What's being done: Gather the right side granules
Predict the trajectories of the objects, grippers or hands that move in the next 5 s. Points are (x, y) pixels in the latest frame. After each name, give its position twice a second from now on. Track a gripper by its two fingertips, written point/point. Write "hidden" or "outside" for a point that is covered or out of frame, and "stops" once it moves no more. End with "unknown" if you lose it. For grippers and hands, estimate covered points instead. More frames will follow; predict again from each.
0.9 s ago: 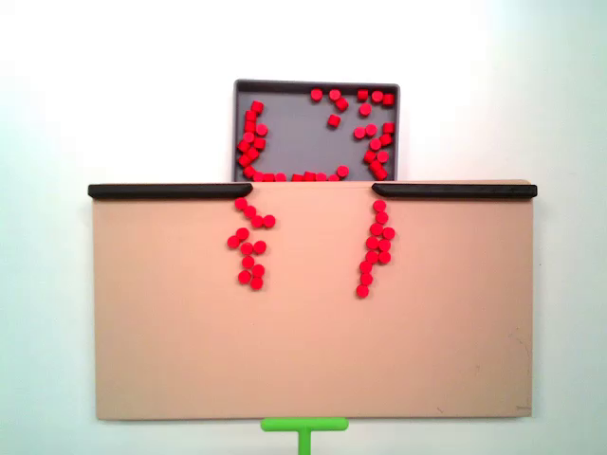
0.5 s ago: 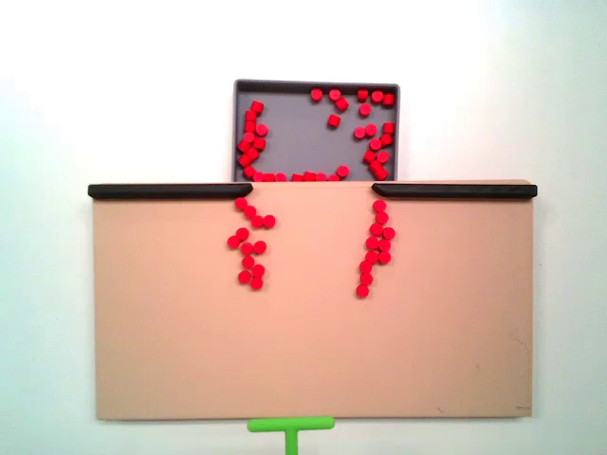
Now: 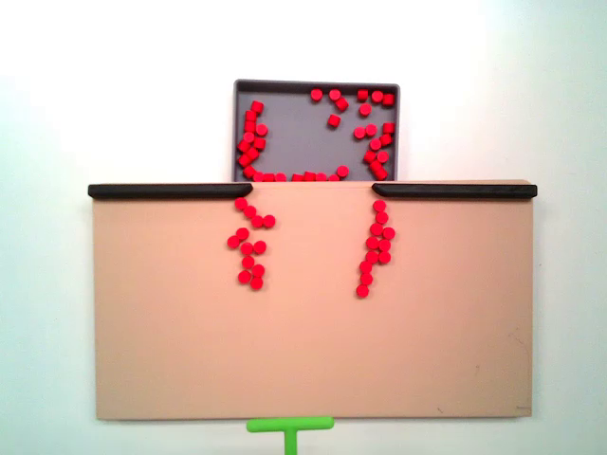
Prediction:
green T-shaped pusher: (290, 444) (295, 444) (295, 444) (296, 444) (301, 443) (363, 409) (401, 371) (438, 333) (455, 303) (444, 285) (434, 266)
black robot gripper: outside outside outside outside outside outside outside (491, 340)/(476, 373) (506, 302)/(495, 336) (494, 281)/(484, 315) (482, 260)/(474, 293)

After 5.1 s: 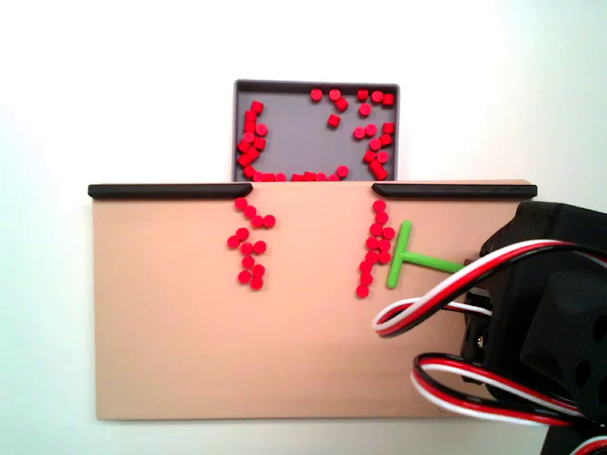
green T-shaped pusher: (432, 263) (414, 254) (398, 249) (390, 250) (383, 251) (374, 255) (365, 262) (372, 264) (331, 368) (332, 377) (333, 386)
red cylindrical granule: (381, 218) (377, 218) (360, 214) (352, 213) (343, 212) stops
red cylindrical granule: (377, 229) (363, 226) (347, 222) (340, 220) (332, 218) (328, 216) stops
red cylindrical granule: (389, 233) (375, 229) (358, 226) (350, 225) (341, 225) (336, 225) stops
red cylindrical granule: (372, 244) (359, 241) (344, 241) (336, 241) (328, 242) (323, 241) stops
red cylindrical granule: (384, 245) (372, 242) (357, 238) (348, 237) (340, 236) (335, 236) stops
red cylindrical granule: (372, 257) (358, 256) (344, 256) (337, 256) (329, 257) hidden hidden (322, 258) stops
red cylindrical granule: (384, 257) (369, 253) (355, 249) (346, 249) (338, 248) (332, 248) stops
red cylindrical granule: (365, 267) (364, 267) (352, 266) hidden hidden hidden hidden hidden (322, 270) stops
red cylindrical granule: (366, 279) (364, 279) (355, 282) (354, 283) (352, 284) (352, 284) (352, 284) hidden (352, 284) stops
black robot gripper: (480, 256)/(471, 289) (460, 245)/(452, 280) (445, 239)/(438, 275) (436, 239)/(430, 275) (427, 239)/(422, 275) (419, 246)/(412, 281) (412, 257)/(401, 291) (420, 295)/(393, 318) (351, 426)/(312, 426) (349, 435)/(310, 434) (348, 445)/(309, 441)

